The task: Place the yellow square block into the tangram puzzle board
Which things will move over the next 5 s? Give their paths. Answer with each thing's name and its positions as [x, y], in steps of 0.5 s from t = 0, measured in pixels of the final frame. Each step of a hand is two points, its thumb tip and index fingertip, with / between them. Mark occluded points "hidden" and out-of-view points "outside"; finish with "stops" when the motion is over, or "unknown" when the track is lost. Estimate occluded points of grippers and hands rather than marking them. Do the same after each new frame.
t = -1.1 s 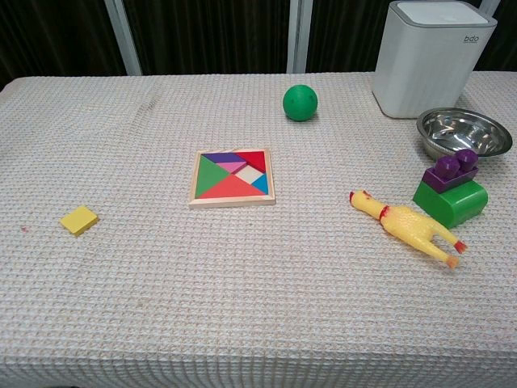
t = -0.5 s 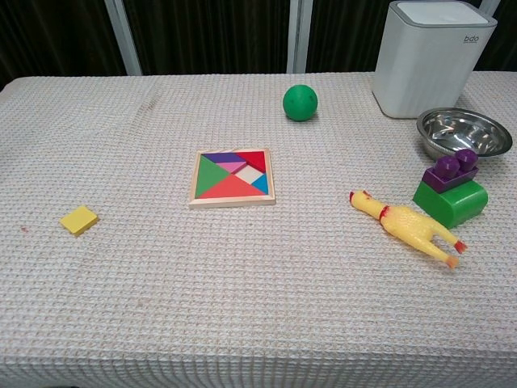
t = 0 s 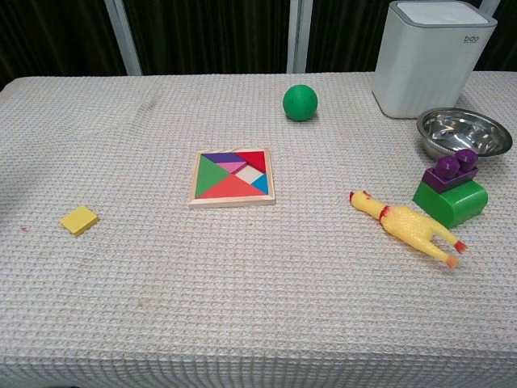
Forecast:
yellow square block: [79, 221] [79, 221] [79, 221] [79, 221] [79, 221] [79, 221] [82, 217] [109, 182] [156, 148] [192, 153] [223, 162]
five-fingered robot hand: outside [4, 230]/[60, 141] [33, 229]/[80, 170] [51, 236]/[94, 188] [60, 236]/[93, 200] [68, 234]/[96, 207] [73, 229]/[95, 206] [100, 193]/[122, 171] [147, 158]/[170, 139] [183, 162]/[206, 146] [214, 171]/[236, 156]

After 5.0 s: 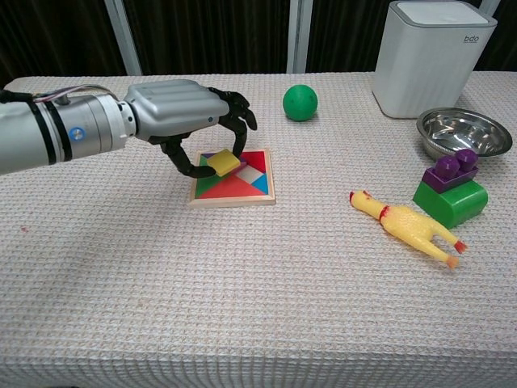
yellow square block: [223, 162] [233, 164] [244, 167] [251, 168] [248, 167] [249, 170] stops
five-fingered robot hand: [214, 171]/[236, 156] [224, 172]/[245, 157] [236, 175]/[256, 161] [243, 176]/[263, 162] [239, 174]/[262, 158] [242, 169]/[276, 141] [247, 168]/[287, 129] [250, 175]/[293, 130] [231, 171]/[275, 126] [235, 179]/[275, 137] [242, 181]/[284, 138]

